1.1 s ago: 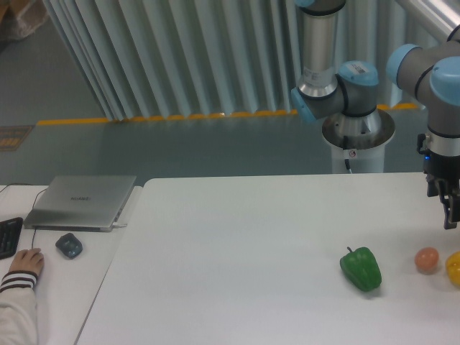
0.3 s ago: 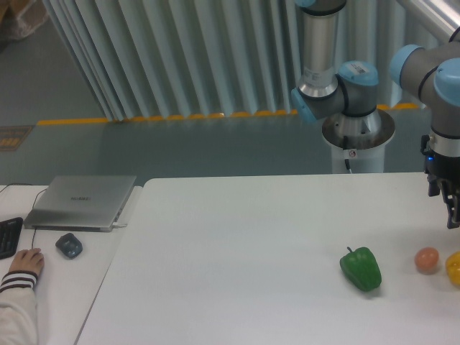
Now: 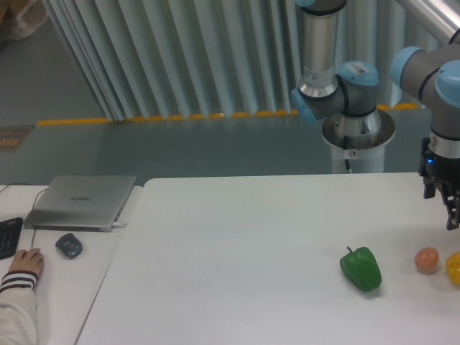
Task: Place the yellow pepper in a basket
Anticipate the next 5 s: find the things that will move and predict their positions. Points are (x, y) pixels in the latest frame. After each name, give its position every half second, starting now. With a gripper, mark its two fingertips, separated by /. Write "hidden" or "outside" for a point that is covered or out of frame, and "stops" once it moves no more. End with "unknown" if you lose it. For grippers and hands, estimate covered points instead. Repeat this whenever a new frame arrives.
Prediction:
gripper: (452, 227)/(429, 199) outside/(452, 204) outside/(452, 224) outside/(458, 238) outside outside outside outside outside outside outside

